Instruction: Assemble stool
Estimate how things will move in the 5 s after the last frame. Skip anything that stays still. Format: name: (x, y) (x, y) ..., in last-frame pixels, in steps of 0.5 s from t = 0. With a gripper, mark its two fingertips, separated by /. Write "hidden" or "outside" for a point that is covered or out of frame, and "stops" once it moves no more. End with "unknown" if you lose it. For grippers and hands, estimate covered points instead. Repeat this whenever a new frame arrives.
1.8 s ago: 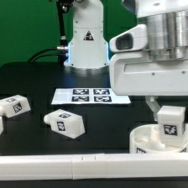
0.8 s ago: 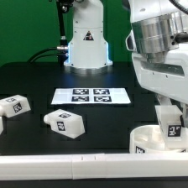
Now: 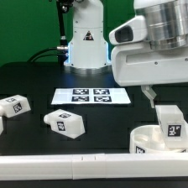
white stool leg: (172, 129) (172, 129) (174, 130) (174, 129) (173, 129) (173, 129) (173, 129) (173, 129) (175, 128) (177, 128) (178, 128)
gripper: (162, 107)/outside (159, 99)/outside (174, 115)/outside (182, 116)/(184, 103) outside/(179, 104) outside/(165, 110) (180, 121)/(172, 113) (171, 119)/(179, 114) (169, 118)/(185, 114) (168, 117)/outside (171, 115)/outside

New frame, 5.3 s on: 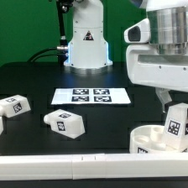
white stool leg: (178, 128) (180, 129) (180, 129) (180, 129) (180, 129) (180, 129) (180, 129) (180, 129) (179, 129) (170, 129) (166, 130)
round white stool seat: (160, 143) (160, 143) (160, 143) (160, 143) (160, 143) (160, 143) (160, 143) (160, 143) (160, 142) (157, 140) (157, 140)
gripper: (174, 114)/outside (184, 114)/outside (184, 110)/outside (176, 108)/outside (174, 110)/outside (176, 112)/outside (182, 113)/outside outside/(186, 115) outside (172, 125)/(183, 120) (166, 126)/(184, 122)

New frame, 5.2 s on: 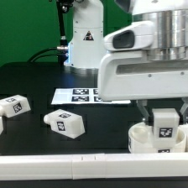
white stool leg: (165, 130) (153, 131) (148, 131) (146, 131) stops
white stool leg: (66, 123) (66, 123) (66, 123) (66, 123) (66, 123) (66, 123) (66, 123) (66, 123) (66, 123) (68, 122) (71, 121)
gripper: (157, 126)/(179, 124) (144, 125)/(165, 127) (136, 124)/(154, 127) (121, 92)/(159, 93) (123, 92)/(162, 92) (89, 85)/(129, 83) (78, 103)/(118, 98) (69, 110)/(104, 103) (63, 122)/(94, 113) (56, 126)/(86, 117) (61, 128)/(86, 121)

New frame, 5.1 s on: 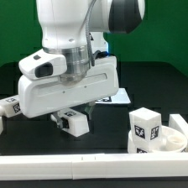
white stool leg: (71, 121) (71, 110) (73, 112) (73, 112) (73, 112) (73, 112) (73, 112) (71, 110) (79, 94) (101, 77) (127, 75)
gripper: (61, 128)/(85, 121) (63, 114)/(78, 114) (64, 114)/(79, 116) (56, 111)/(83, 112) (54, 112)/(80, 113) (61, 113)/(85, 117) (56, 111)/(79, 116) (62, 113)/(74, 115) (70, 87)/(84, 88) (89, 78)/(106, 78) (109, 67)/(129, 65)

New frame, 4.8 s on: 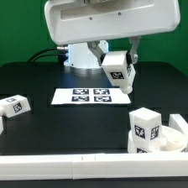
white stool leg: (119, 71) (140, 79) (159, 86) (177, 90) (179, 102) (181, 113) (181, 119) (181, 122) stops
gripper: (109, 64)/(128, 62) (135, 66)/(158, 64) (145, 72)/(166, 71) (170, 79)/outside (177, 95)/outside (178, 103)/outside (175, 111)/outside (177, 113)/outside (168, 114)/outside (167, 112)/outside (173, 115)/outside

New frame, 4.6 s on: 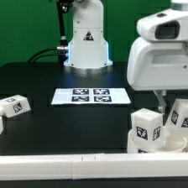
white stool leg: (148, 132) (148, 131) (149, 131) (146, 131) (143, 129) stops
white stool leg: (181, 122) (182, 122) (181, 121) (178, 122) (178, 123) (178, 123) (176, 122) (176, 123) stops
gripper: (169, 114)/outside (177, 115)/outside (174, 114)/outside (171, 114)/(186, 120) (173, 114)/(178, 120) (178, 113)/(180, 122) (173, 99)/outside (164, 93)/outside (164, 95)/outside (168, 106)/outside (175, 118)/(184, 107)

